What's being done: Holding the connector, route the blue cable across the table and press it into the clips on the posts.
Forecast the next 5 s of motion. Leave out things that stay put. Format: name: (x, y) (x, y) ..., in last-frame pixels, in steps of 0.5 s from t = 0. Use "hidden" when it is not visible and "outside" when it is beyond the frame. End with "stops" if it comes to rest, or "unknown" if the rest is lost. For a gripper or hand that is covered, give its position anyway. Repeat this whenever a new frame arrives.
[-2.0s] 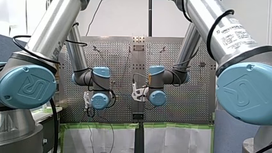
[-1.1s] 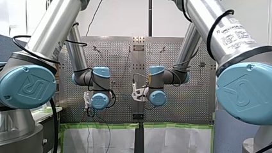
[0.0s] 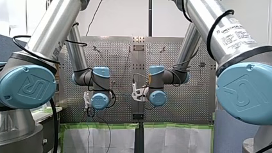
blue cable with connector: (105, 121) (106, 121) (105, 121) (105, 121) (106, 121) (106, 121) (106, 121) (104, 119) (101, 114) (101, 108) (97, 106)
robot's left gripper: (111, 92) (111, 92) (111, 92) (111, 92) (111, 92) (111, 92) (111, 92) (103, 90) (106, 80) (103, 73) (97, 70)
robot's right gripper: (145, 91) (145, 91) (145, 91) (145, 91) (145, 91) (145, 98) (147, 114) (140, 99) (131, 79) (128, 71) (124, 66)

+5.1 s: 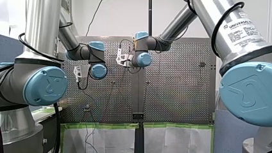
blue cable with connector: (96, 106) (94, 101) (95, 98) (95, 96) (95, 94) (95, 93) (95, 93) (94, 92) (95, 93) (96, 94) (98, 95)
robot's left gripper: (95, 69) (94, 60) (91, 57) (90, 51) (86, 49) (86, 48) (87, 49) (85, 54) (85, 55) (84, 58) (83, 58)
robot's right gripper: (124, 64) (119, 57) (117, 48) (116, 39) (113, 40) (113, 40) (114, 40) (116, 39) (121, 41) (121, 41) (120, 45)

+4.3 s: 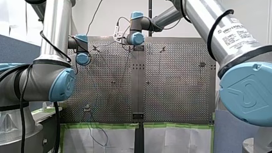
blue cable with connector: (95, 94) (97, 95) (99, 96) (100, 96) (101, 96) (101, 96) (101, 96) (101, 96) (101, 97) (100, 97) (97, 98)
robot's left gripper: (84, 55) (85, 58) (85, 59) (88, 55) (93, 46) (99, 46) (102, 45) (103, 50) (102, 51) (100, 56) (100, 61)
robot's right gripper: (121, 41) (120, 42) (120, 46) (121, 47) (121, 47) (121, 48) (121, 48) (121, 48) (121, 49) (121, 50) (122, 58)

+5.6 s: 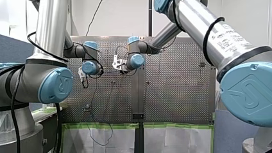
blue cable with connector: (94, 101) (95, 99) (97, 98) (98, 96) (99, 95) (99, 94) stops
robot's left gripper: (102, 70) (103, 79) (104, 82) (105, 83) (106, 81) (103, 82) (103, 83) (106, 79) (111, 80) (117, 79) (121, 81)
robot's right gripper: (121, 71) (123, 75) (123, 80) (125, 79) (129, 79) (130, 79) (130, 80) (131, 81) (134, 81) stops

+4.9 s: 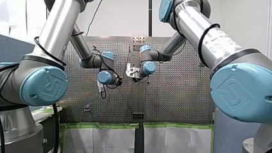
blue cable with connector: (100, 93) (101, 93) (101, 93) (101, 92) (101, 90) (102, 86) (103, 83) (104, 81) stops
robot's left gripper: (121, 80) (123, 85) (124, 86) (125, 86) (124, 78) (124, 69) (123, 59) (121, 45) (122, 48) (123, 48) (122, 52)
robot's right gripper: (134, 79) (134, 79) (134, 79) (135, 79) (136, 72) (138, 64) (140, 51) (140, 36) (141, 43) (144, 45) (148, 47)

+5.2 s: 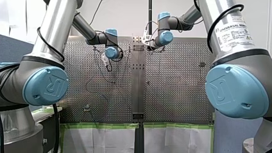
robot's left gripper: (121, 53) (122, 55) (123, 53) (122, 53) (127, 42) (135, 39) (141, 42) (139, 43) (140, 47) stops
robot's right gripper: (149, 48) (150, 48) (151, 48) (153, 48) (155, 48) (156, 45) (155, 44) stops

